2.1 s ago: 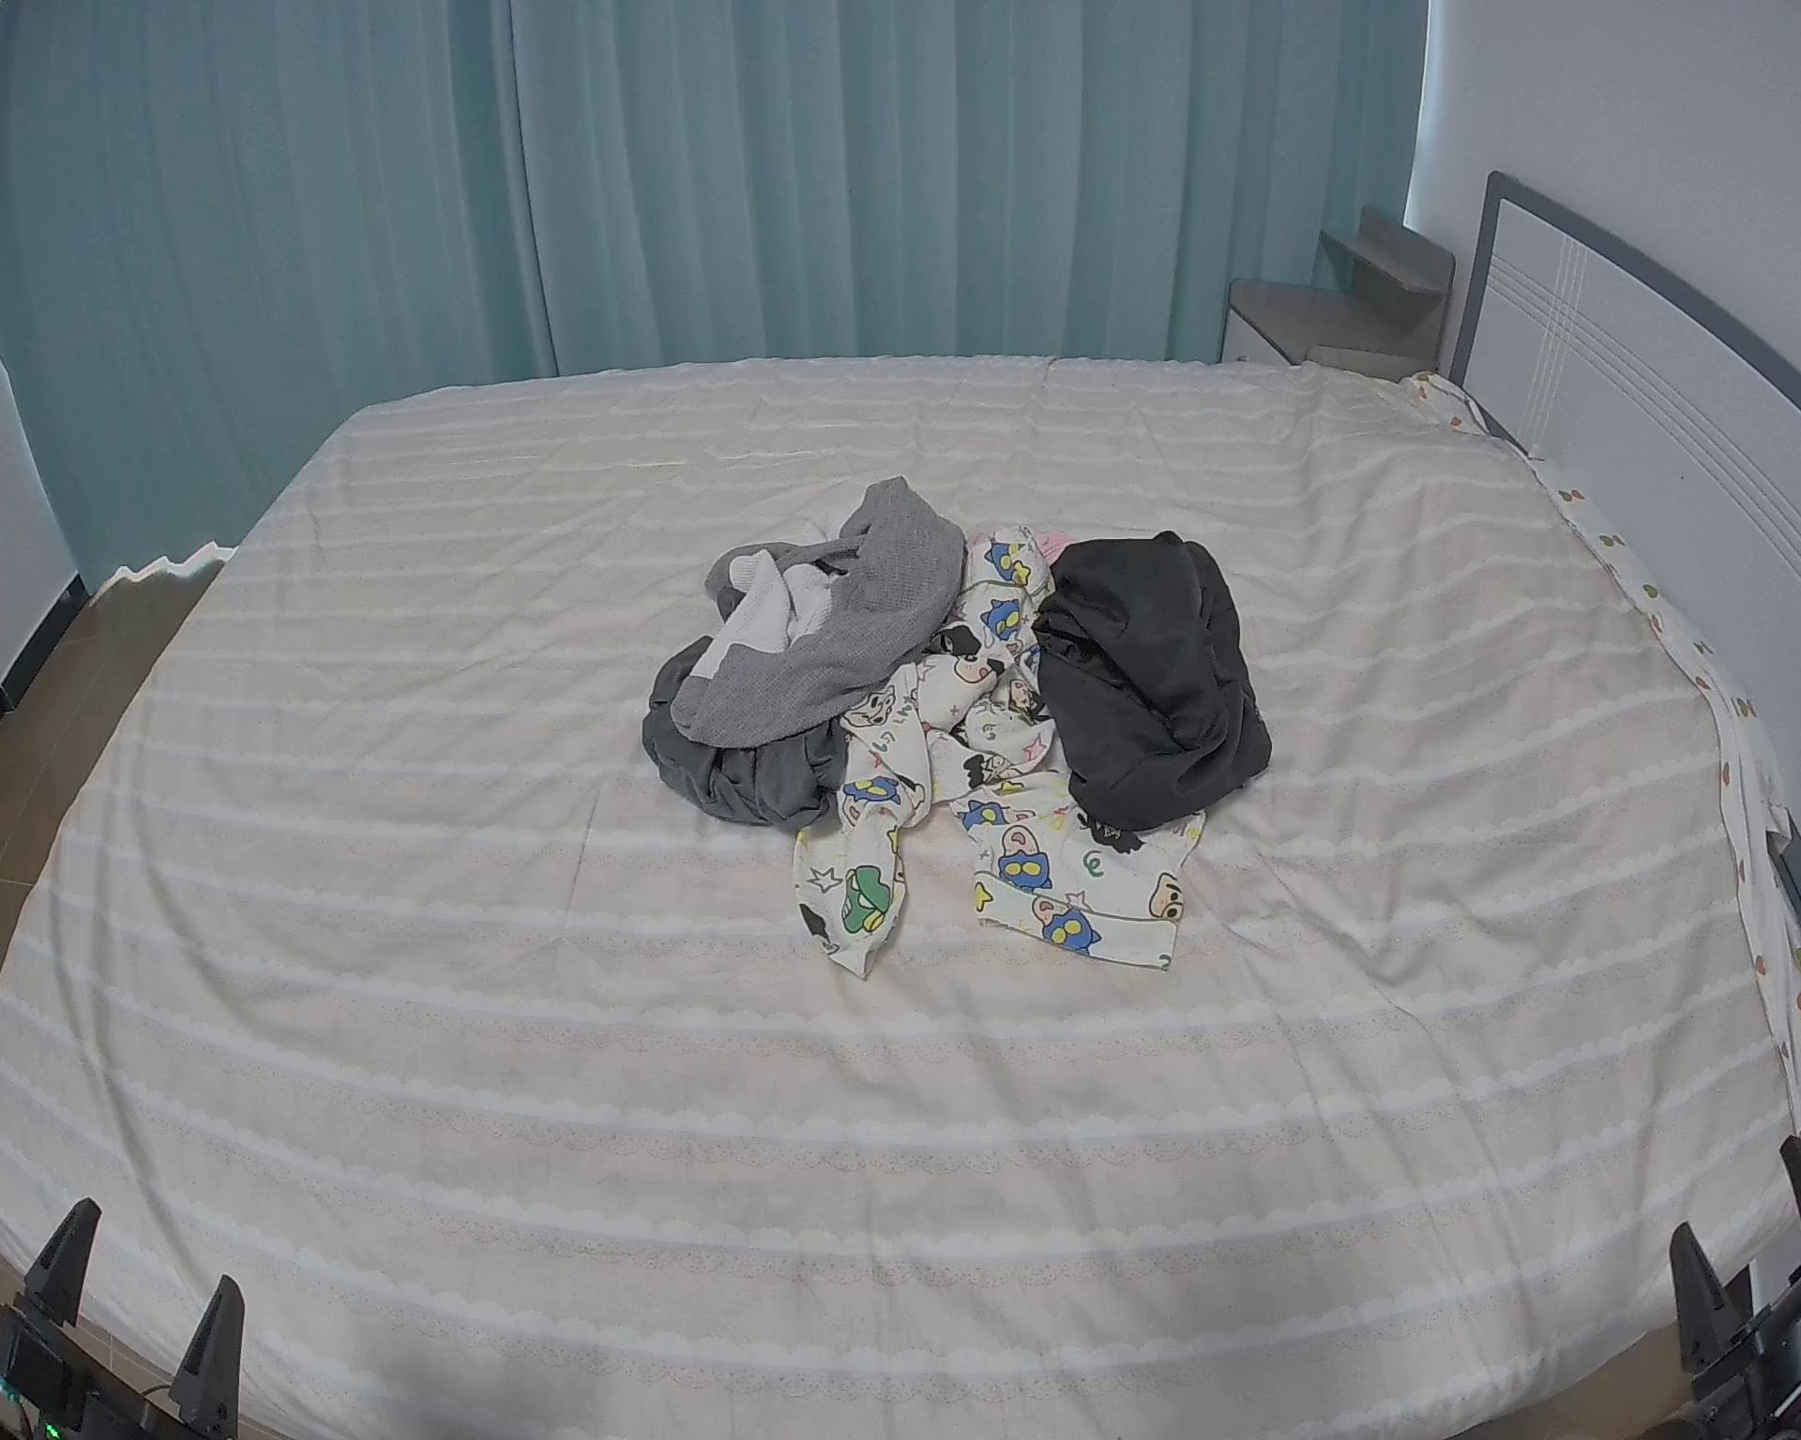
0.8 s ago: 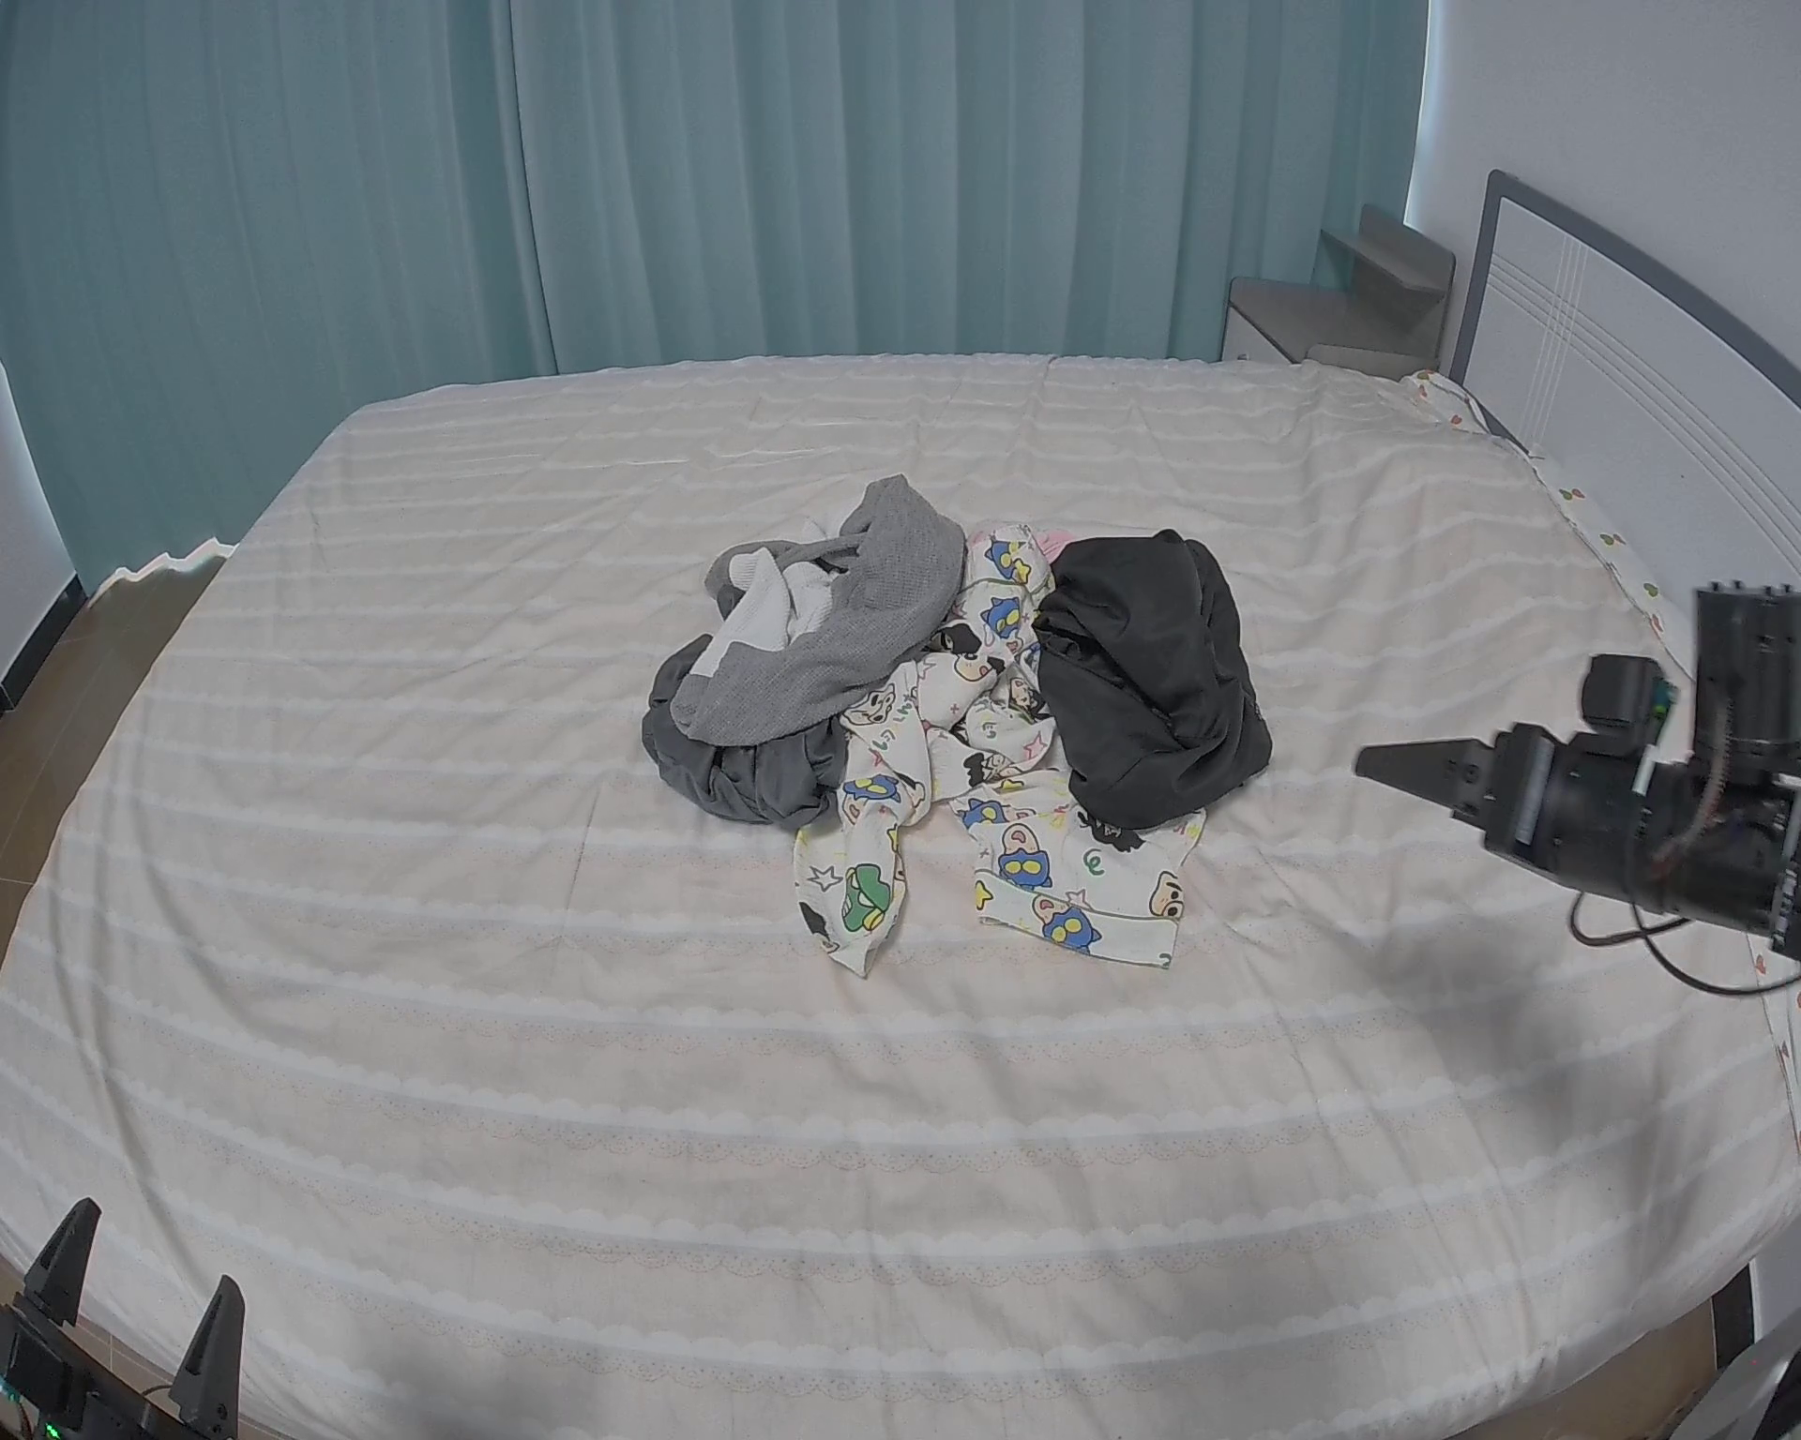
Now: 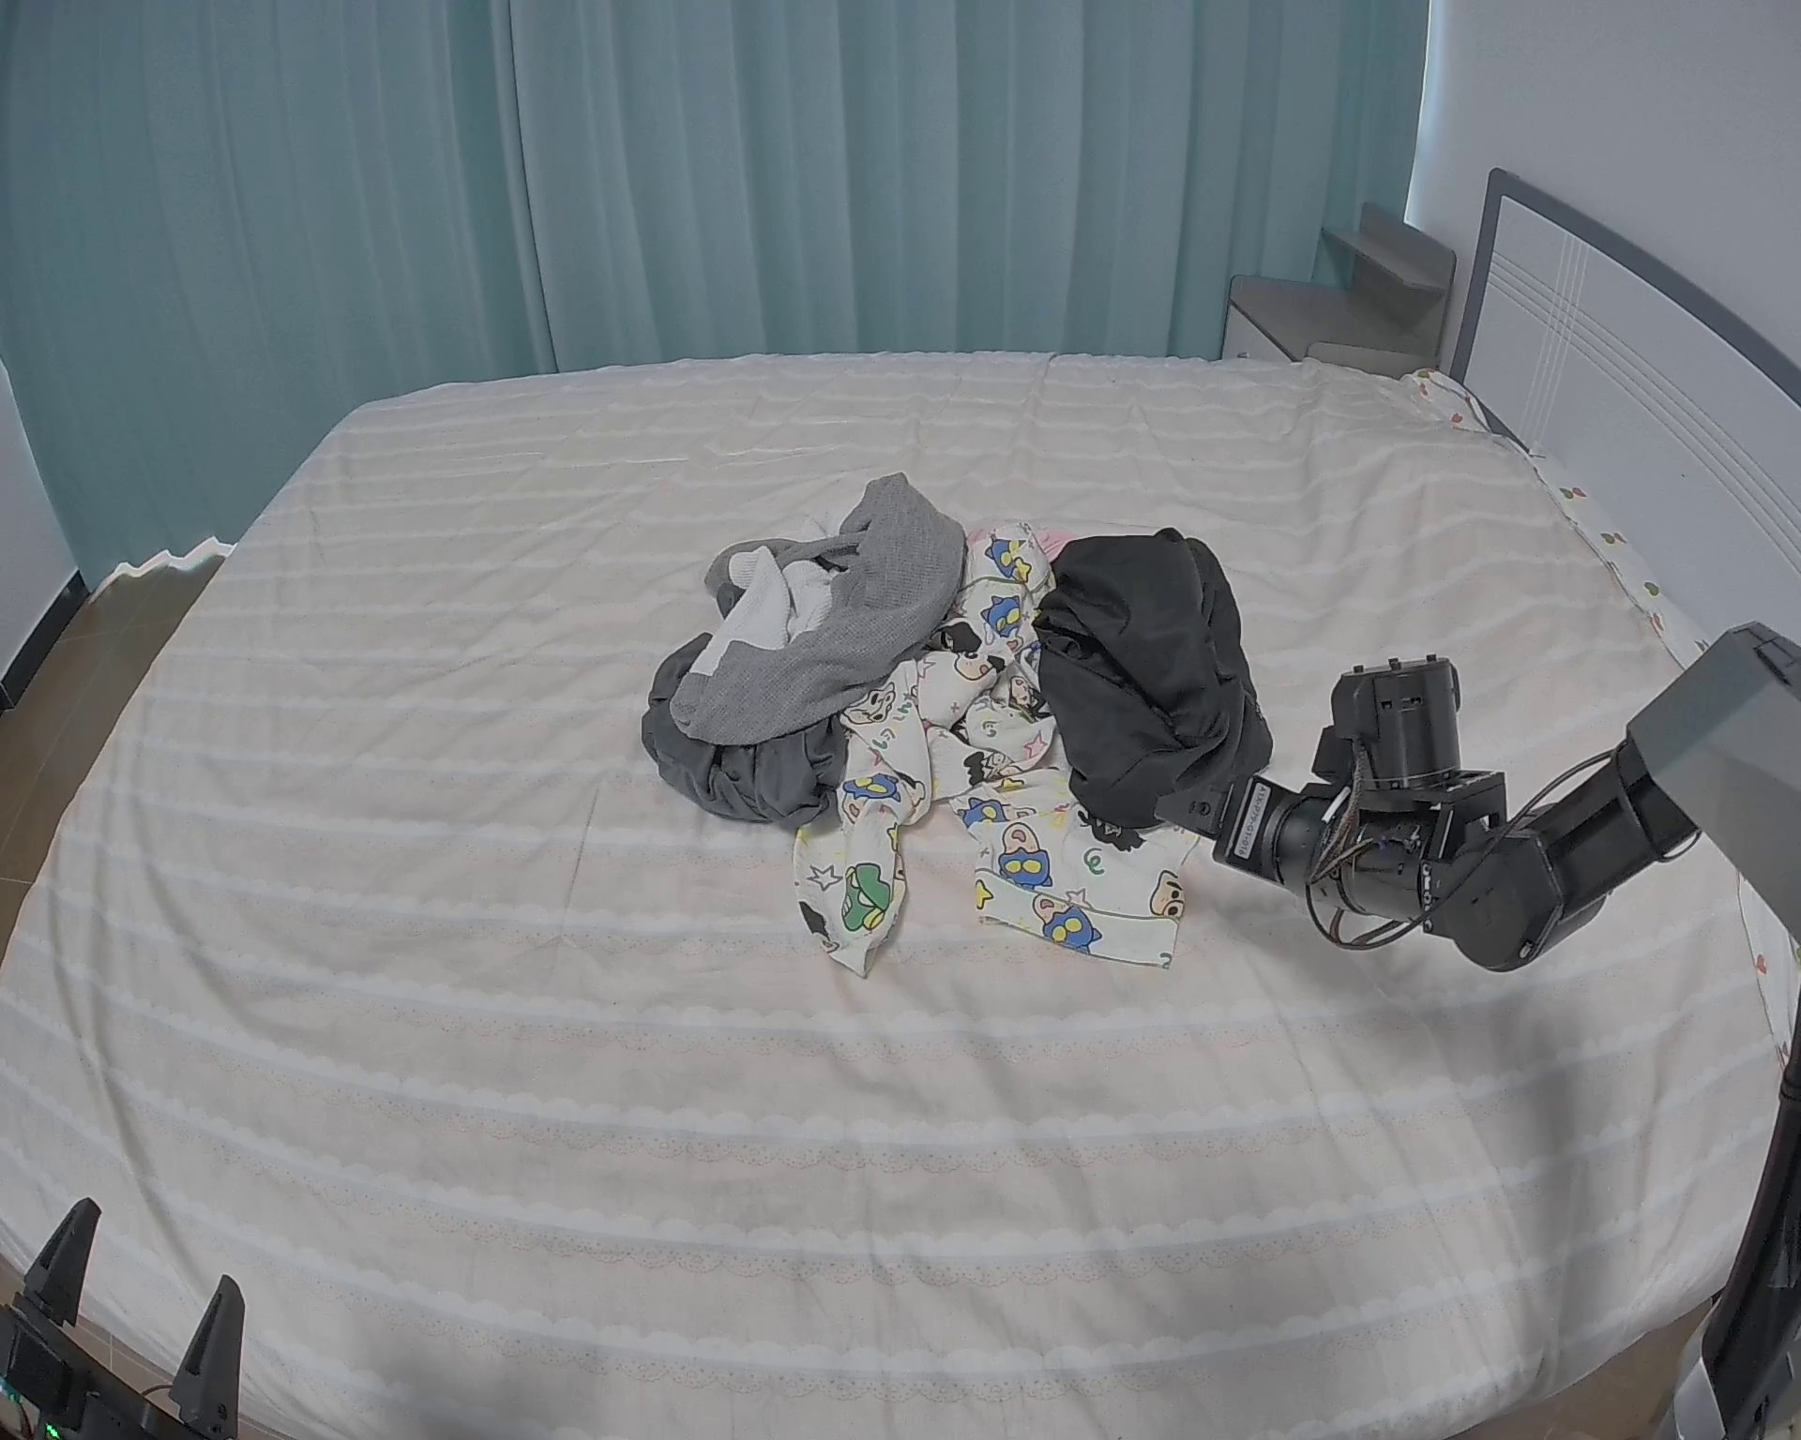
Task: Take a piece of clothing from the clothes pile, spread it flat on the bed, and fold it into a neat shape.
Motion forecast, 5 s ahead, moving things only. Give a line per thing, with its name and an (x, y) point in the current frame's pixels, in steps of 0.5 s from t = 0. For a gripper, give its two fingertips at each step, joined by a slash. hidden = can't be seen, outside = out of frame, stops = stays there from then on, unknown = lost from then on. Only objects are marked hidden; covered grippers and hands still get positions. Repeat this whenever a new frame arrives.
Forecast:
white cartoon-print pajama shirt: (985, 782) (985, 782) (985, 782) (984, 781) (983, 780) (982, 779) (987, 782) (990, 788) (993, 789) (1002, 775) (1054, 782)
black garment: (1151, 678) (1151, 678) (1151, 678) (1151, 678) (1151, 678) (1151, 678) (1154, 683) (1160, 691) (1167, 699) (1175, 708) (1171, 714)
robot's right gripper: (1164, 811)/(1271, 856) (1126, 879)/(1230, 916) (1080, 893)/(1186, 925) (1074, 877)/(1179, 910) (1003, 874)/(1111, 903) (1040, 895)/(1046, 896) (1053, 902)/(1060, 904) (1075, 950)/(1082, 951) (1083, 916)/(1090, 917) (1109, 807)/(1118, 809) (1196, 604)/(1203, 605)

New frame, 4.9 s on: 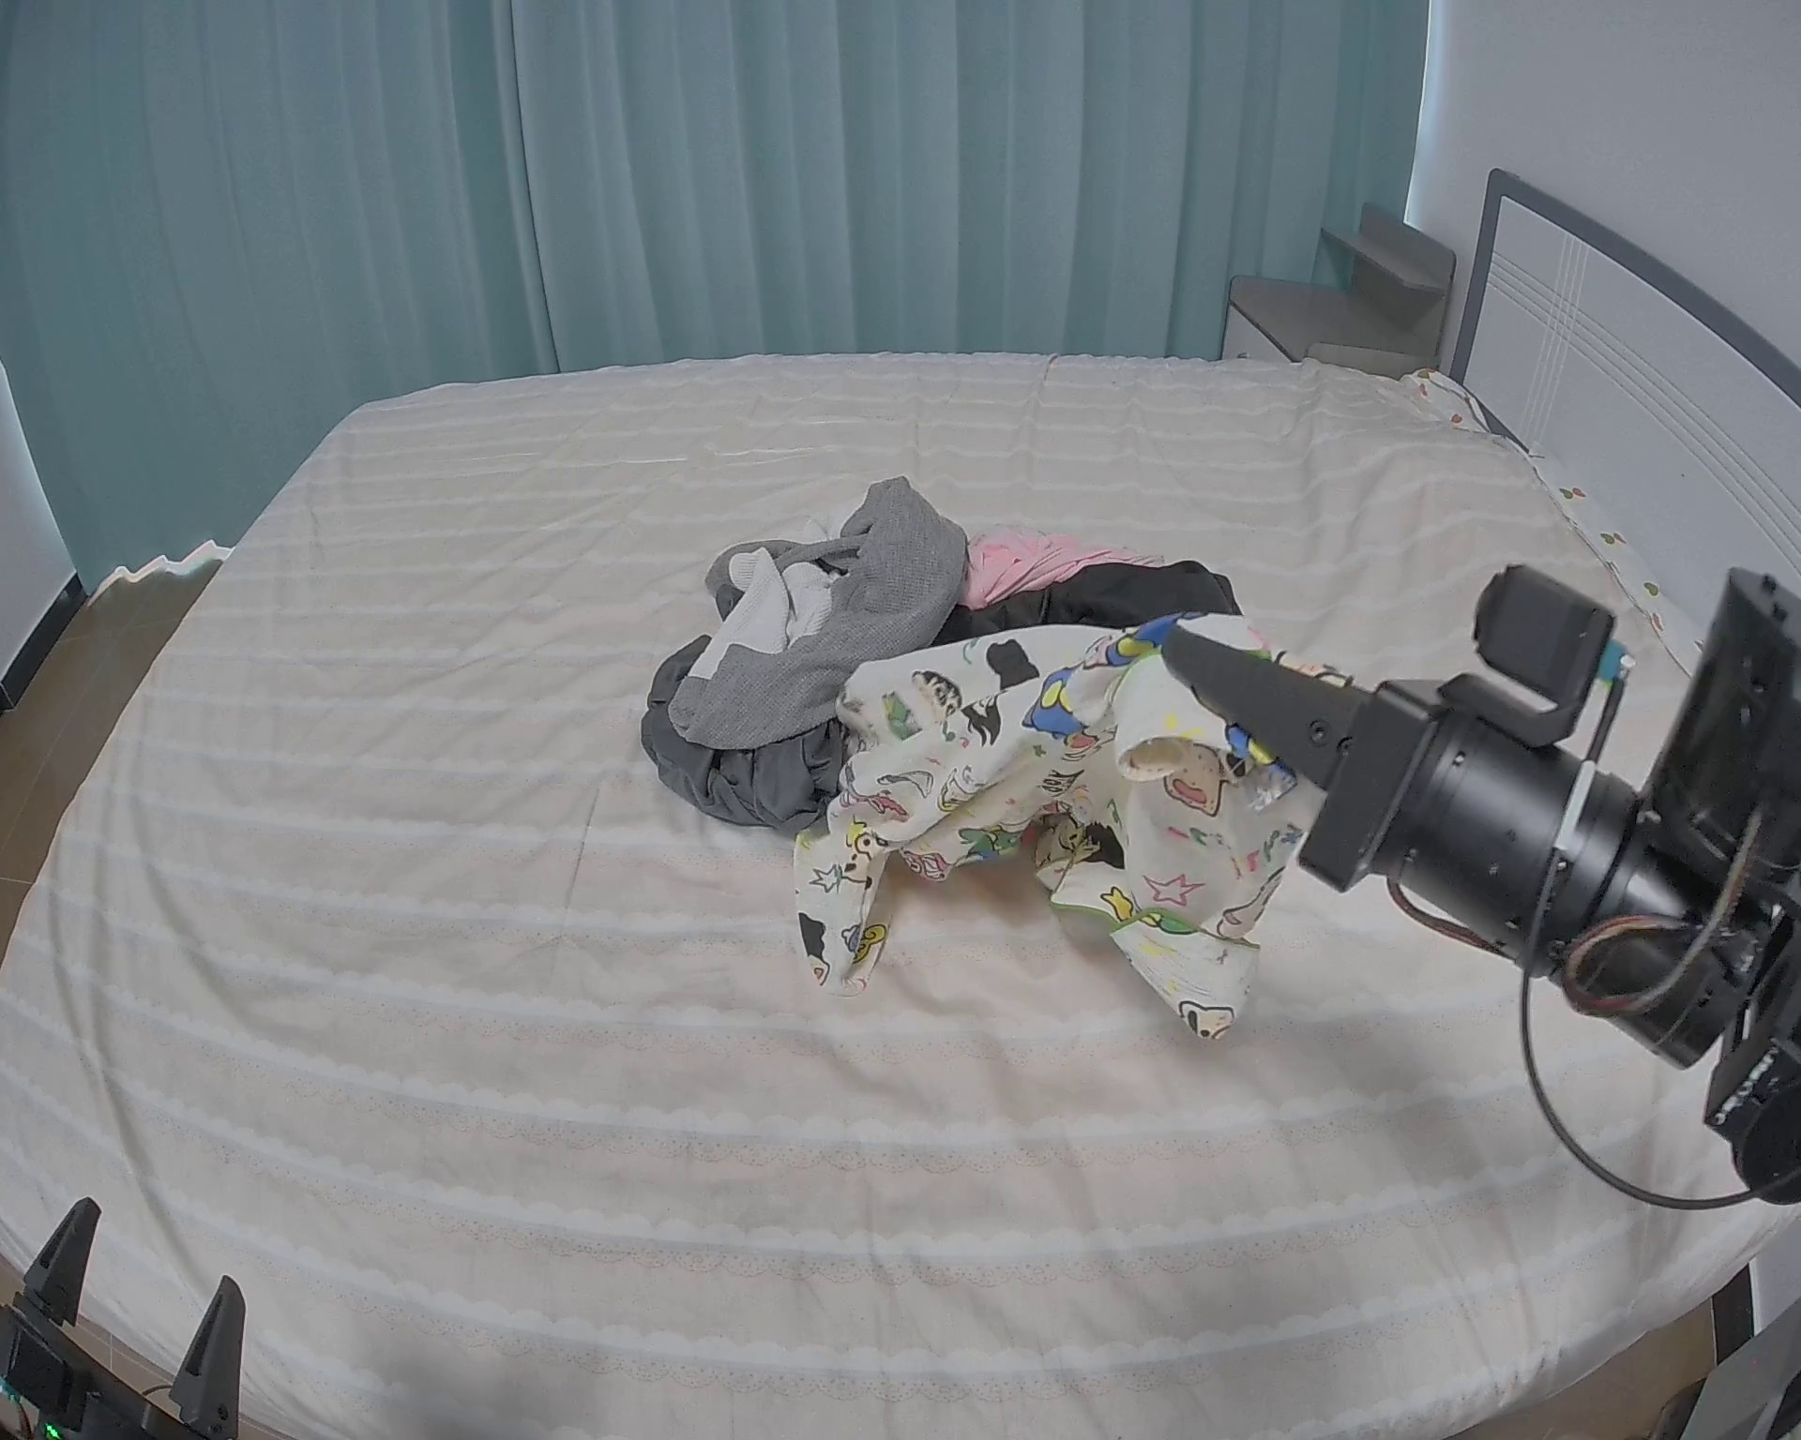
white cartoon-print pajama shirt: (1050, 793) (1071, 737) (1093, 681) (994, 674) (954, 698) (965, 698) (983, 693) (993, 689) (988, 703) (1010, 742) (1063, 799)
robot's left gripper: (96, 1206)/(226, 1279) outside/(44, 1198) (299, 1074)/(389, 1243) (601, 1049)/(751, 1187) (675, 1041)/(876, 1107) (748, 1031)/(955, 1058) (739, 1035)/(929, 1055) (685, 1088)/(866, 1123) (682, 1073)/(858, 1101) (727, 1078)/(735, 1079) (604, 920)/(611, 918)
robot's right gripper: (1175, 643)/(1183, 644) (1239, 456)/(1245, 458) (1117, 164)/(1125, 174) (893, 109)/(906, 119) (837, 194)/(851, 201) (846, 188)/(861, 195) (884, 160)/(898, 168) (909, 178)/(923, 185) (905, 197)/(918, 204) (980, 252)/(992, 258) (1286, 428)/(1292, 431)

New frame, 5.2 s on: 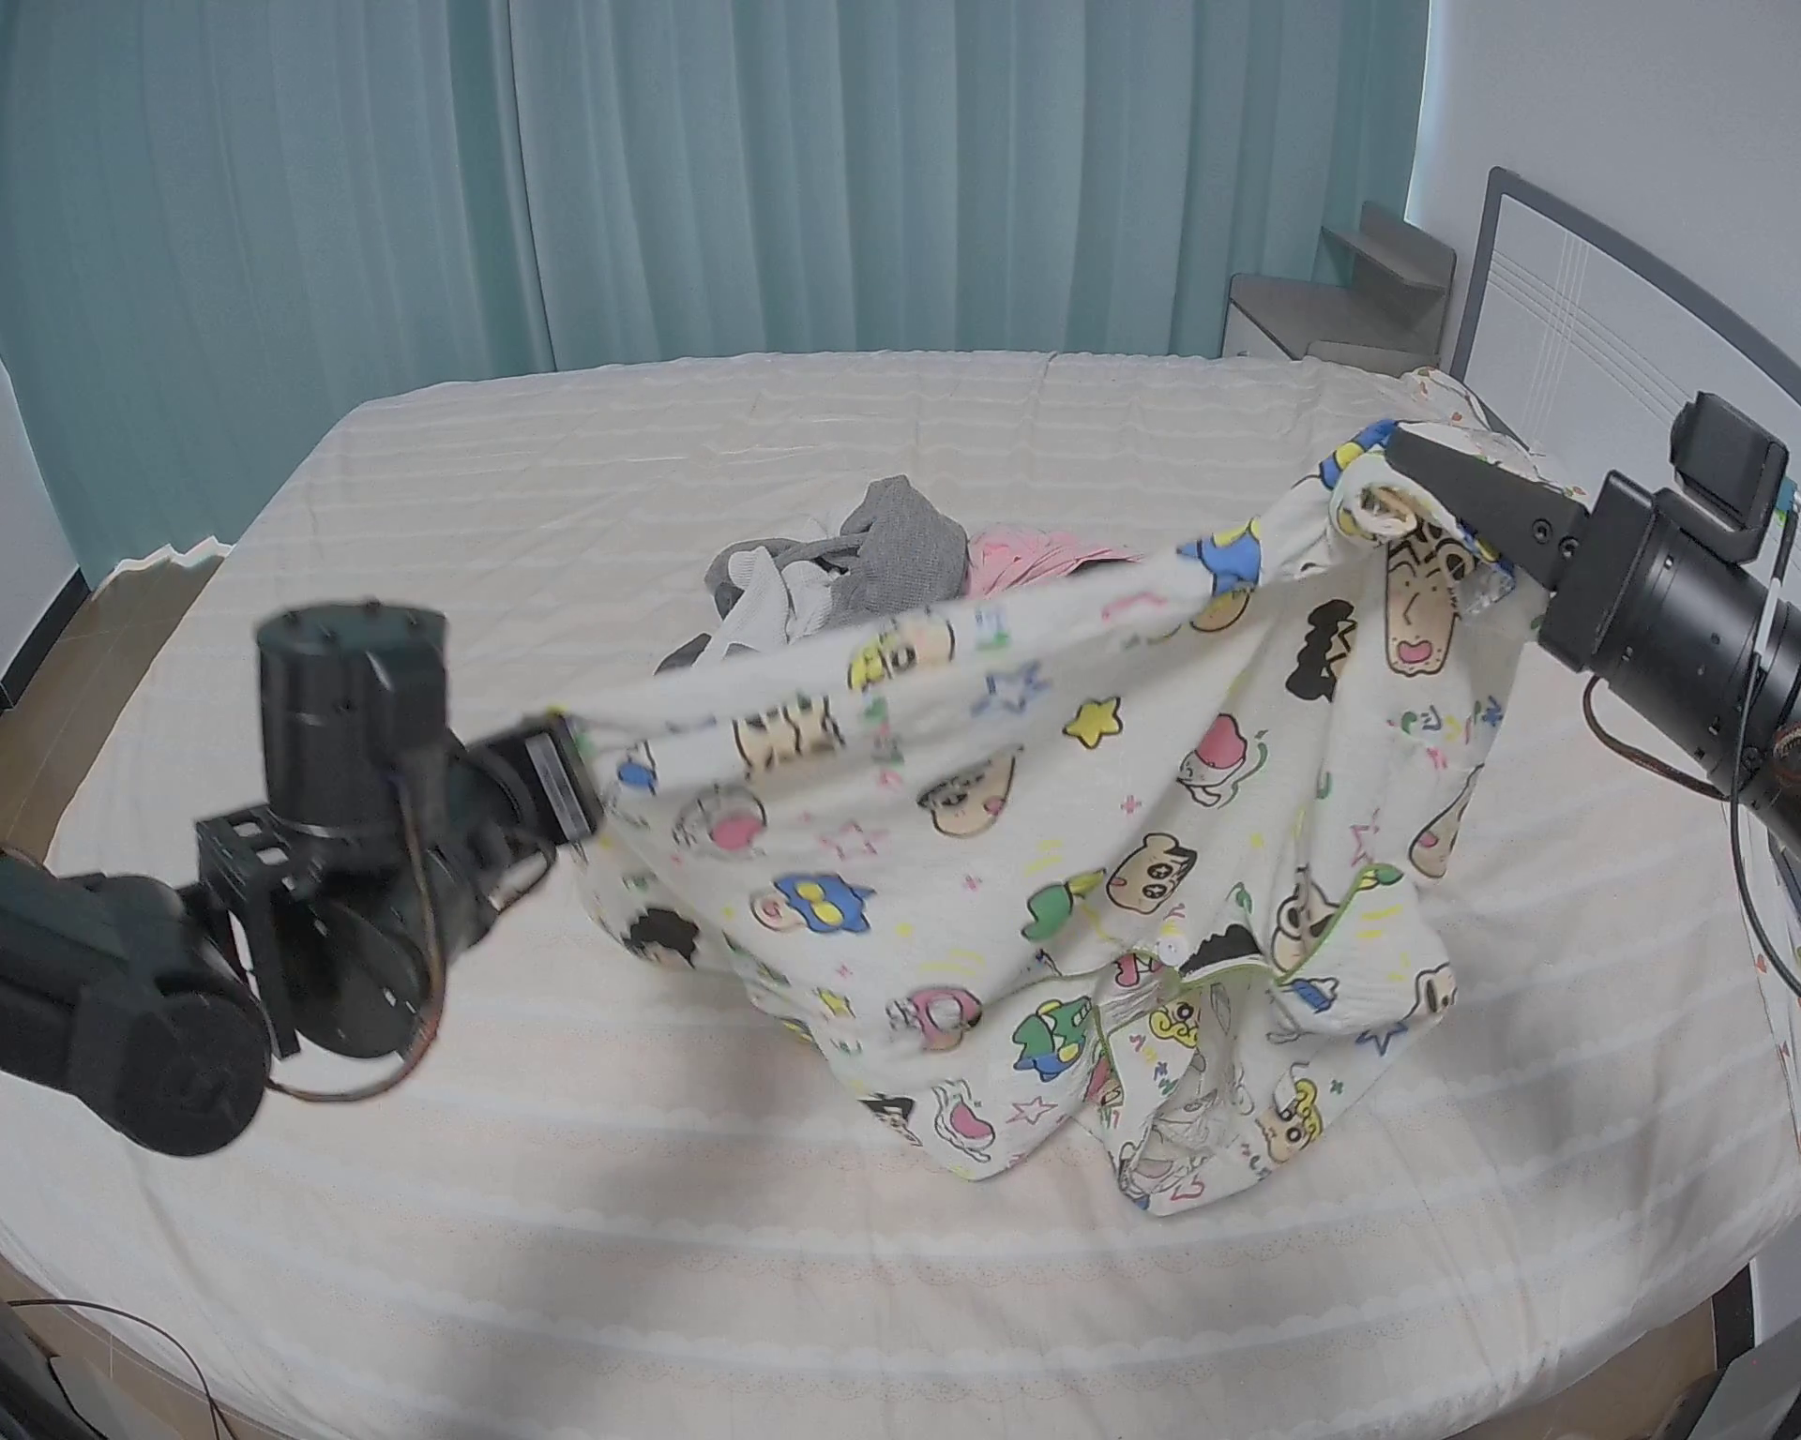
white cartoon-print pajama shirt: (1083, 821) (997, 581) (960, 676) (971, 645) (971, 676) (965, 677) (957, 661) (925, 671) (905, 675) (895, 675) (915, 619)
black garment: (1171, 720) hidden hidden hidden hidden hidden hidden hidden hidden (1449, 669) hidden
robot's left gripper: (514, 748)/(522, 746) (318, 331)/(324, 323) (265, 454)/(272, 447) (269, 483)/(275, 477) (264, 482)/(270, 476) (267, 482)/(273, 476) (253, 476)/(259, 470) (232, 465)/(238, 459) (202, 453)/(207, 447) (187, 453)/(192, 446) (167, 467)/(172, 460)
robot's right gripper: (1399, 443)/(1404, 447) (1586, 237)/(1589, 243) (1566, 346)/(1566, 352) (1577, 265)/(1576, 272) (1575, 282)/(1574, 289) (1570, 290)/(1569, 297) (1562, 259)/(1561, 267) (1524, 267)/(1525, 275) (1502, 260)/(1502, 268) (1515, 256)/(1515, 264) (1579, 212)/(1578, 220)

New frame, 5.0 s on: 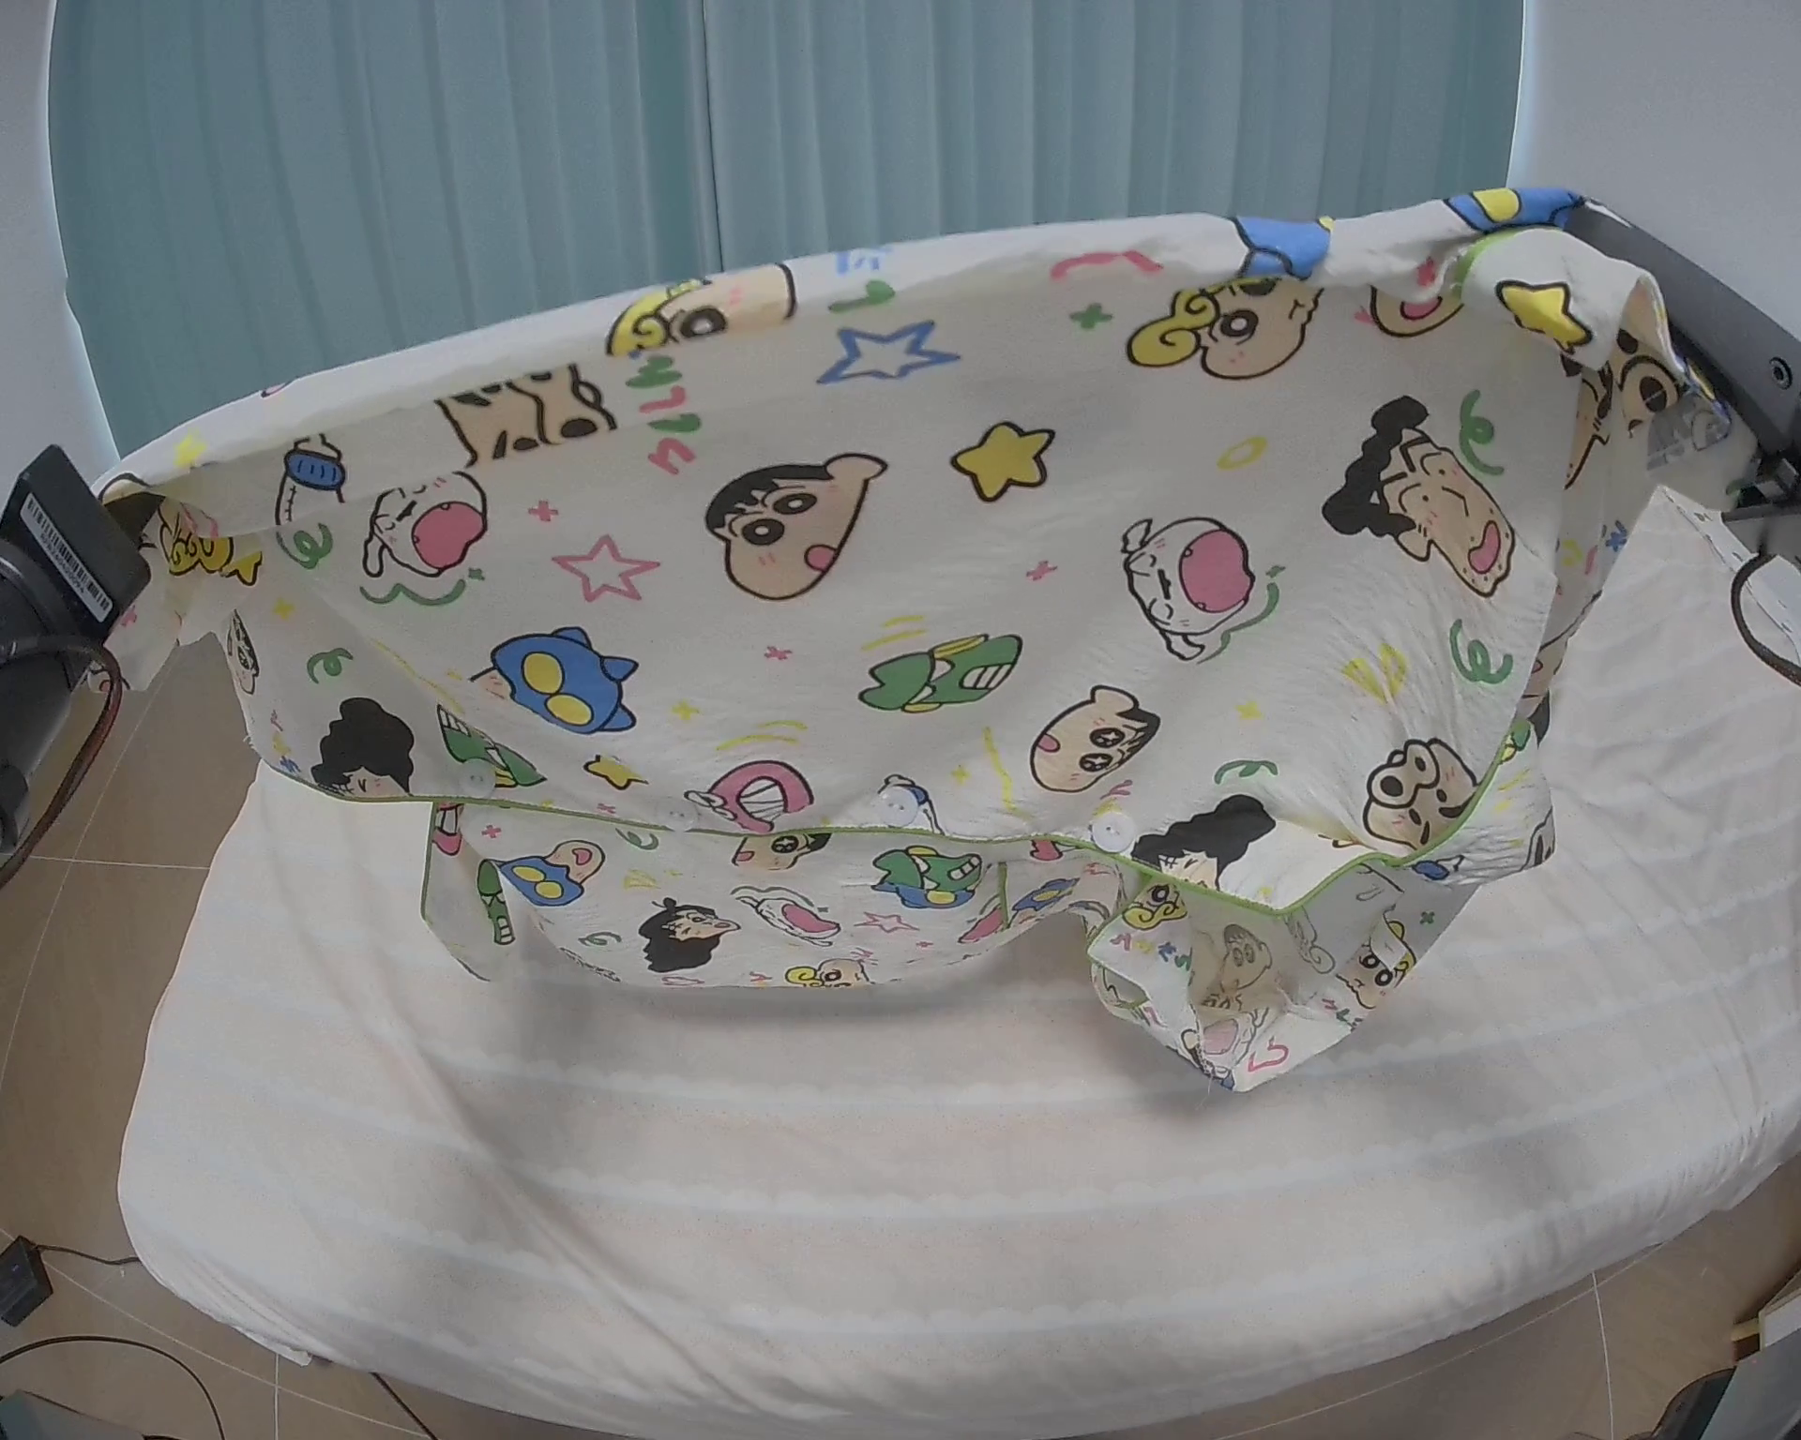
white cartoon-print pajama shirt: (915, 619) (934, 683) (926, 803) (913, 897) (900, 952) (893, 1004) (893, 1030) (886, 1045) stops
black garment: hidden hidden hidden hidden (1430, 631) (1449, 671) stops
robot's left gripper: (167, 467)/(172, 460) (118, 501)/(123, 495) (153, 629)/(158, 623) (267, 711)/(274, 708) (382, 684)/(389, 682) (485, 709)/(491, 707) (489, 755)/(565, 719) (424, 762)/(520, 699) (411, 837)/(509, 779) (399, 883)/(502, 825) (390, 916)/(494, 859)
robot's right gripper: (1579, 212)/(1578, 220) (1668, 223)/(1664, 230) (1610, 274)/(1608, 281) (1421, 510)/(1425, 513) (1285, 531)/(1291, 533) (1197, 597)/(1204, 598) (1089, 620)/(1179, 641) (1108, 615)/(1202, 664) (1187, 618)/(1246, 710) (1213, 567)/(1251, 680) (1227, 602)/(1256, 727)

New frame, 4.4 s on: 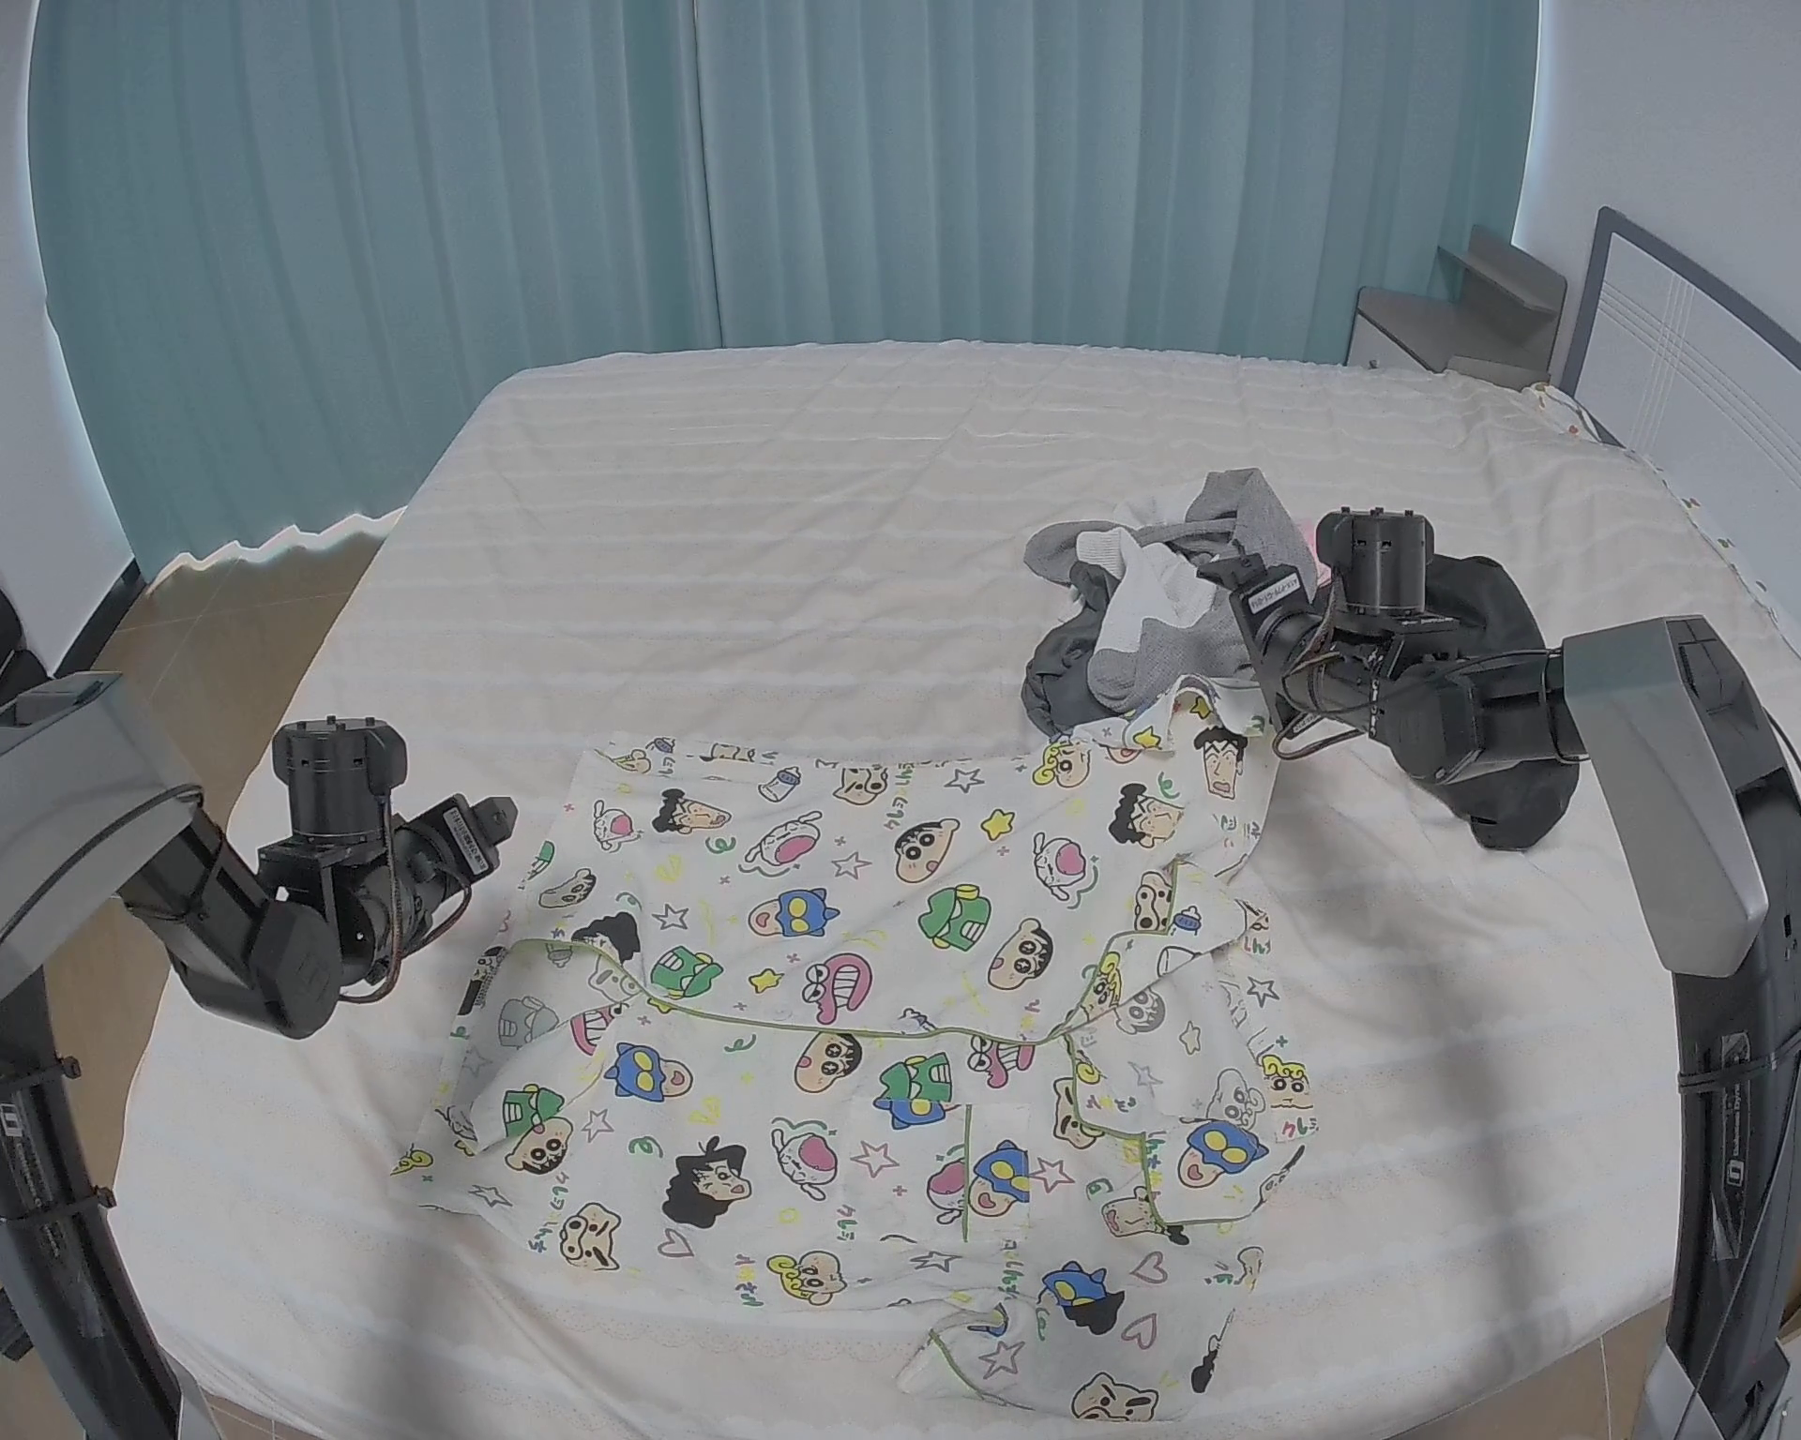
white cartoon-print pajama shirt: (886, 1049) (886, 1051) (886, 1052) (886, 1052) (886, 1052) (886, 1052) (886, 1052) (886, 1052) (886, 1052) (904, 1048) (922, 1044)
robot's left gripper: (402, 869)/(504, 811) (392, 914)/(496, 857) (390, 940)/(491, 879) (398, 980)/(492, 913) (402, 1041)/(479, 959) (407, 1074)/(477, 990) (405, 1074)/(476, 990) (405, 1073)/(476, 989) (404, 1074)/(476, 992) (418, 1105)/(503, 1043) (424, 1123)/(511, 1064)
robot's right gripper: (1207, 579)/(1247, 690) (1227, 600)/(1257, 723) (1242, 643)/(1272, 769) (1268, 735)/(1333, 845) (1289, 987)/(1372, 1043) (1254, 1000)/(1335, 1041) (1231, 997)/(1306, 1050) (1229, 989)/(1290, 1051) (1277, 1034)/(1280, 1037) (1354, 1030)/(1358, 1032) (1399, 1020)/(1403, 1021)

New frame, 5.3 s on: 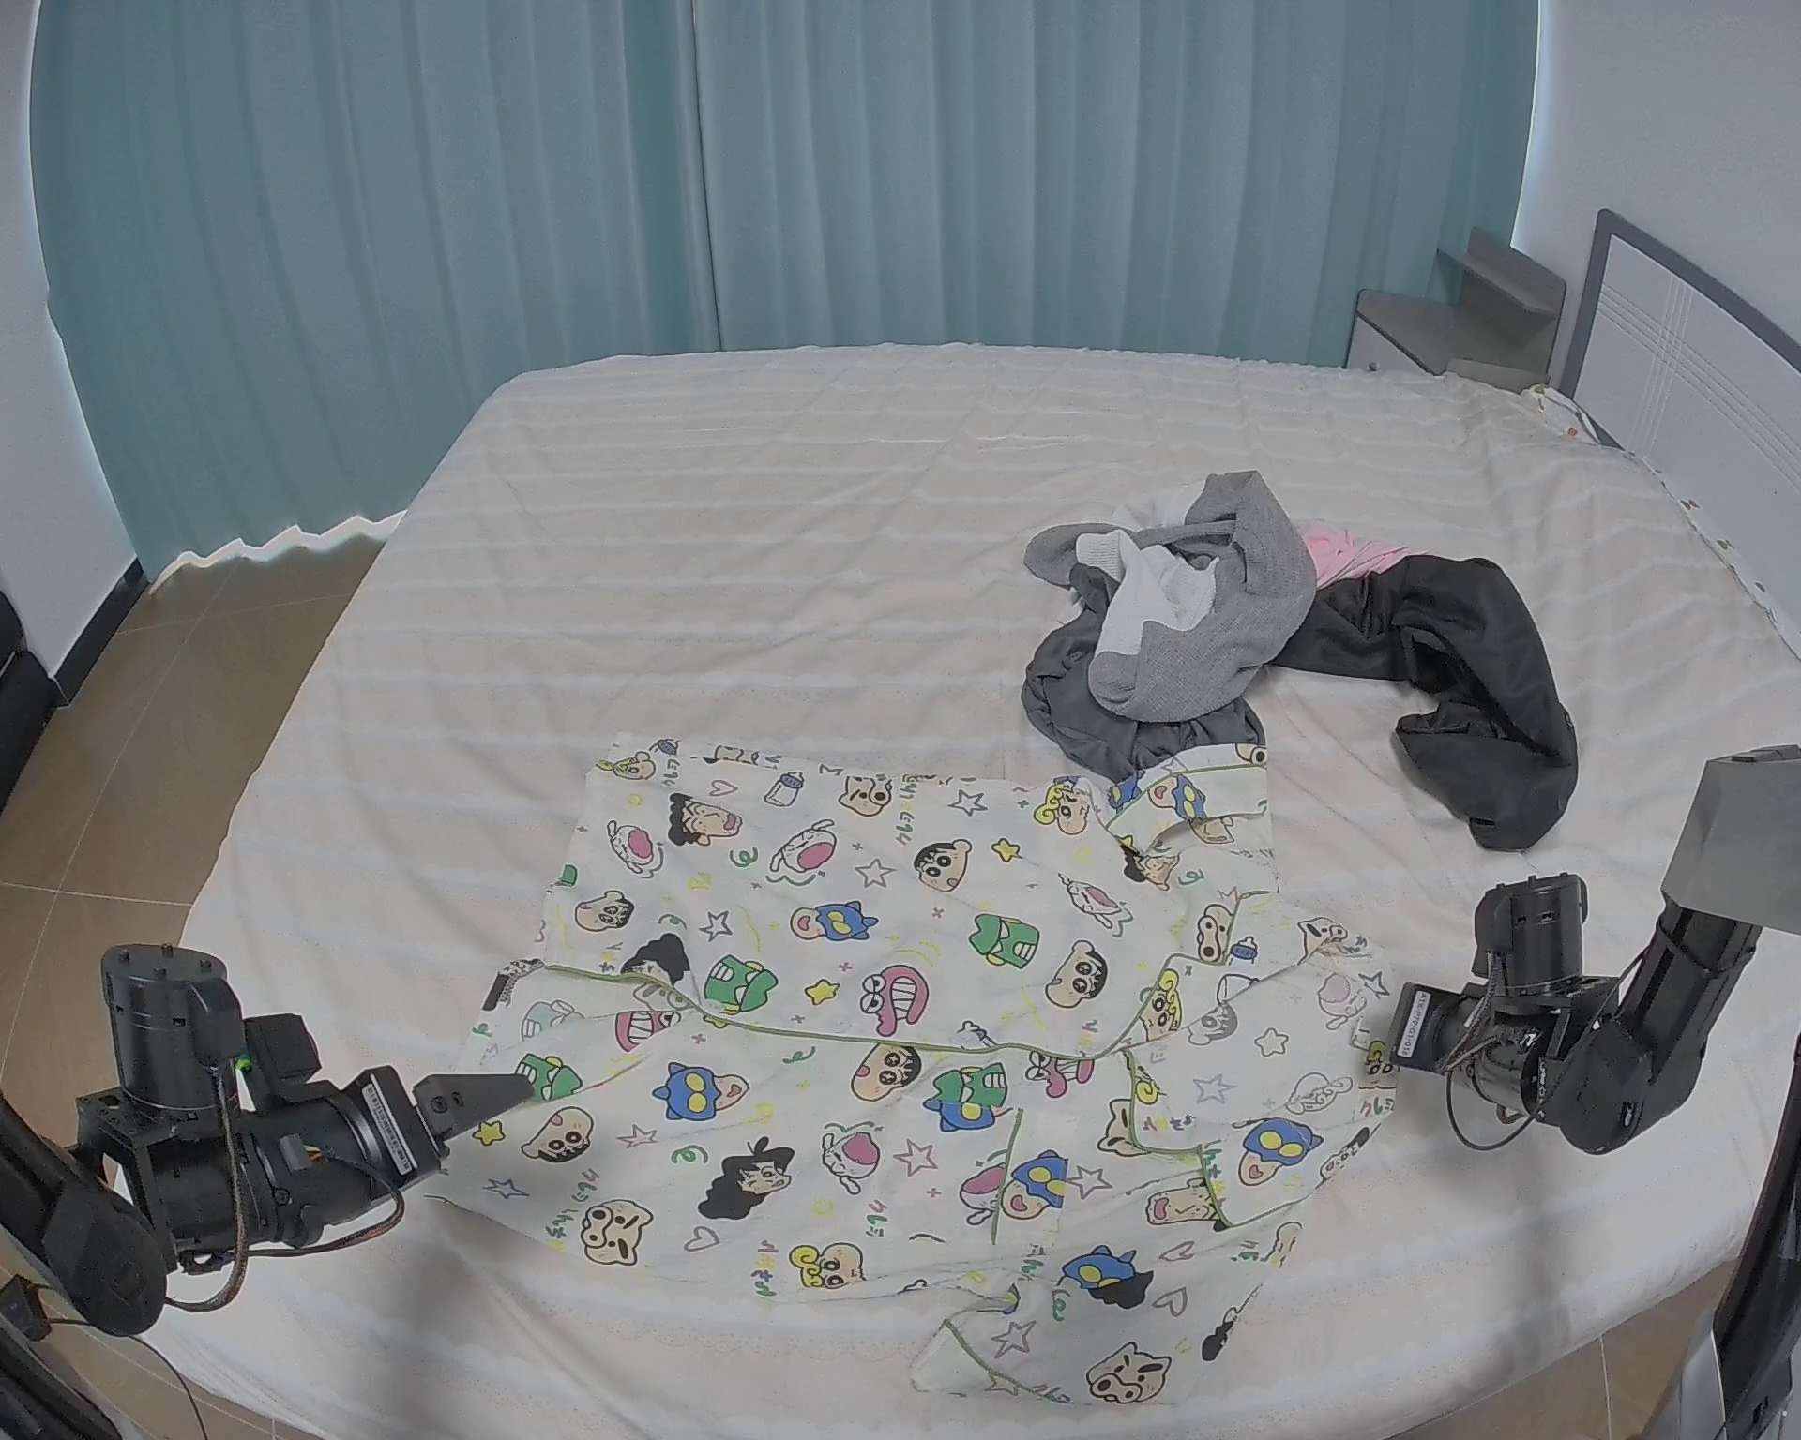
white cartoon-print pajama shirt: (926, 1043) (926, 1043) (926, 1043) (926, 1043) (925, 1043) (923, 1041) (921, 1041) (920, 1041) (913, 975) (912, 942) (912, 934)
black garment: (1455, 681) (1455, 681) (1455, 681) (1455, 681) (1455, 681) (1455, 681) (1455, 681) (1455, 681) (1432, 640) (1421, 621) (1418, 616)
robot's left gripper: (436, 1143)/(526, 1087) (467, 1085)/(559, 1021) (464, 1073)/(553, 1012) (484, 1082)/(570, 1024) (515, 1023)/(519, 1021) (500, 969)/(504, 966) (443, 1013)/(527, 951) (425, 1096)/(509, 1026) (450, 1139)/(535, 1065) (460, 1084)/(542, 1001) (469, 1060)/(547, 981)
robot's right gripper: (1410, 1018)/(1423, 1021) (1369, 961)/(1472, 989) (1362, 962)/(1468, 985) (1357, 964)/(1463, 986) (1353, 969)/(1460, 990) (1353, 967)/(1461, 989) (1355, 966)/(1462, 987) (1346, 963)/(1454, 983) (1332, 973)/(1442, 990) (1320, 977)/(1428, 993) (1294, 991)/(1398, 1012)

